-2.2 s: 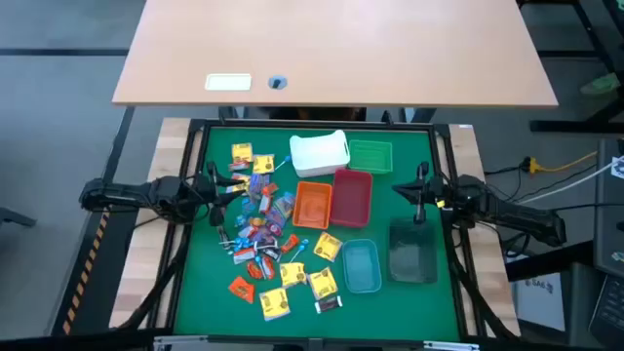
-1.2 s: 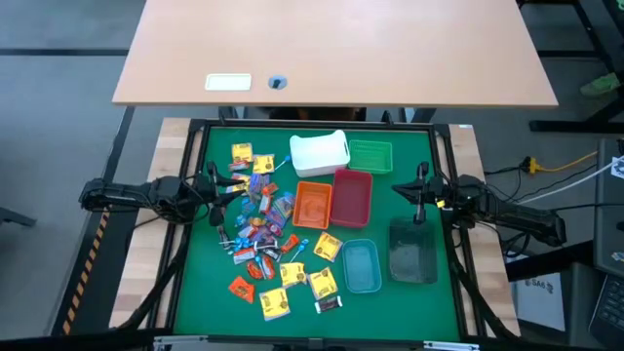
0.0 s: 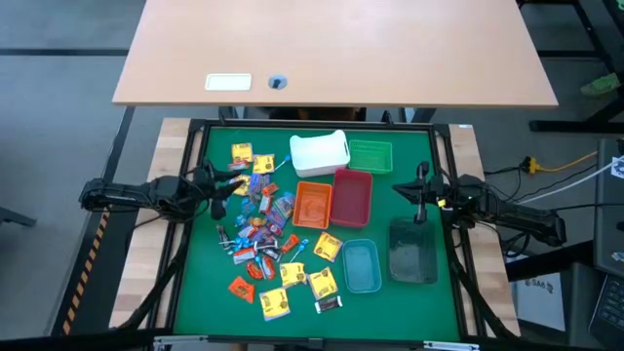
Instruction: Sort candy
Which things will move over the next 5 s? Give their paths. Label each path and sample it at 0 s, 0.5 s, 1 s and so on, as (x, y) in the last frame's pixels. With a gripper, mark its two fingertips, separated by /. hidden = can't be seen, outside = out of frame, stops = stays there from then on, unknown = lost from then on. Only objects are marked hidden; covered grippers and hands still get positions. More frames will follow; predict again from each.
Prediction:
yellow candy packet: (263, 164) (263, 164) (263, 164) (263, 164) (263, 164) (263, 164) (266, 159) (281, 140) (299, 139) (306, 143) (310, 159)
robot's left gripper: (241, 174)/(244, 180) (236, 153)/(240, 163) (262, 147)/(270, 156) (261, 150)/(269, 158) (260, 161)/(267, 169) (263, 163)/(265, 166) (265, 156)/(265, 156) (285, 141)/(285, 141) (300, 144)/(301, 146) (306, 136)/(310, 142) (299, 152)/(304, 158)

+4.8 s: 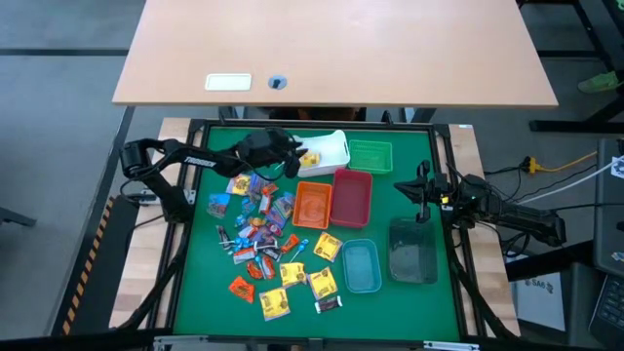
blue lollipop: (284, 162) hidden (284, 162) (284, 162) (284, 162) (284, 160) (284, 148) (285, 137) (328, 119) (373, 136) (374, 142)
robot's left gripper: (303, 146)/(308, 151) (295, 145)/(300, 151) (273, 156)/(278, 162) (275, 166)/(280, 172) (277, 166)/(282, 171) (280, 169)/(280, 169) (270, 166)/(270, 166) (279, 146)/(279, 146) (324, 133)/(324, 133) (367, 148)/(367, 148) (367, 152)/(367, 152)

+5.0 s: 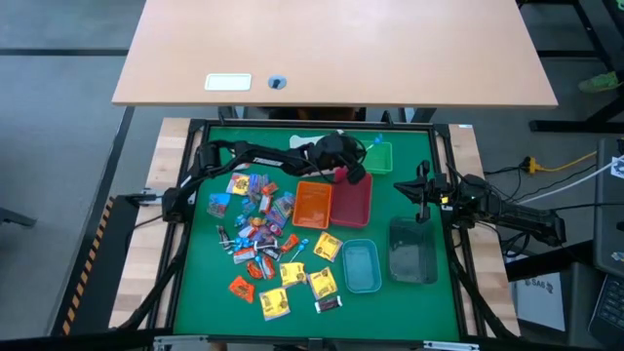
blue lollipop: (374, 142) hidden (365, 166) stops
robot's left gripper: (367, 152)/(367, 152) (364, 147)/(367, 152) (326, 144)/(329, 150) (274, 179)/(277, 185) (262, 190)/(264, 196) (264, 187)/(265, 193) (270, 190)/(272, 196) (269, 185)/(273, 190) (269, 183)/(273, 187) (270, 184)/(273, 188) (272, 188)/(273, 189)

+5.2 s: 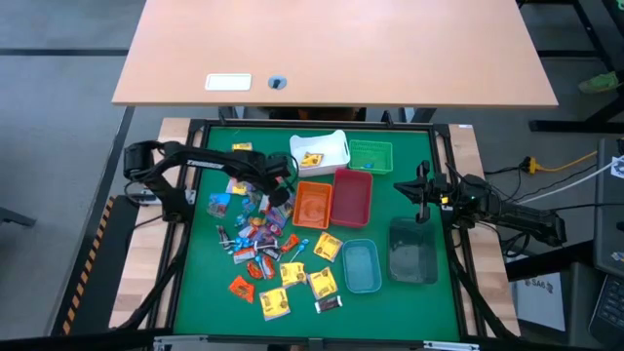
orange candy packet: (277, 181) (303, 184) (311, 196) (313, 210) stops
robot's left gripper: (273, 186)/(274, 187) (301, 189)/(302, 190) (310, 191)/(312, 194) (303, 185)/(308, 192) (274, 206)/(279, 212) (265, 196)/(272, 201) (263, 207)/(270, 211) (261, 205)/(268, 208) (260, 205)/(265, 208) (274, 202)/(277, 204) (296, 195)/(299, 198)

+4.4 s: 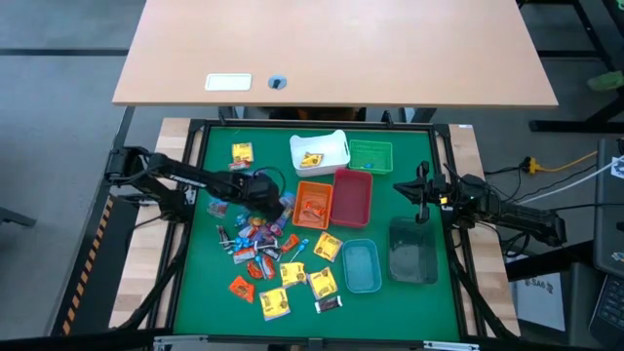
robot's left gripper: (269, 203)/(272, 205) (293, 195)/(296, 197) (309, 198)/(312, 202) (299, 192)/(305, 199) (276, 203)/(284, 207) (277, 207)/(286, 210) (283, 206)/(291, 208) (285, 207)/(289, 208) (287, 209)/(287, 209) (287, 206)/(287, 206) (286, 197)/(286, 197)
robot's right gripper: (394, 186)/(394, 186) (394, 186)/(394, 186) (394, 186)/(394, 186) (394, 186)/(394, 185) (394, 186)/(394, 185) (394, 186)/(394, 185) (394, 186)/(394, 185) (394, 186)/(394, 185) (394, 185)/(394, 185) (396, 186)/(396, 180) (396, 185)/(396, 171)

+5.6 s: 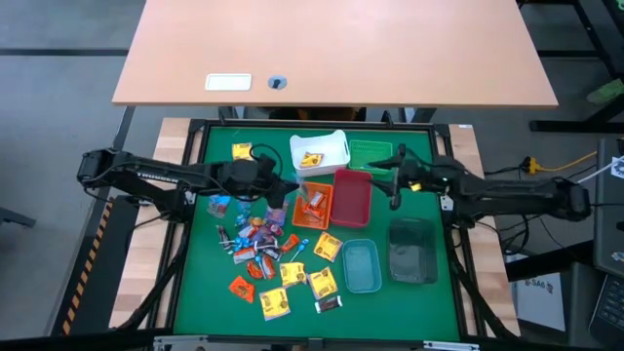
blue candy packet: (301, 189) (304, 185) (305, 181) (306, 176) (307, 175) (308, 178) (320, 186) (346, 199) (353, 209) stops
robot's left gripper: (299, 186)/(299, 186) (302, 183)/(302, 183) (301, 175)/(301, 175) (302, 172)/(302, 172) (304, 173)/(304, 173) (304, 178)/(304, 178) (300, 182)/(301, 185) (286, 189)/(288, 195) (279, 195)/(282, 200) (277, 205)/(280, 211) (276, 210)/(278, 213)
robot's right gripper: (365, 178)/(366, 164) (329, 183)/(329, 169) (316, 192)/(314, 178) (308, 183)/(310, 168) (307, 182)/(309, 169) (308, 178)/(308, 178) (327, 186)/(327, 186) (354, 198)/(354, 198) (354, 202)/(354, 194) stops

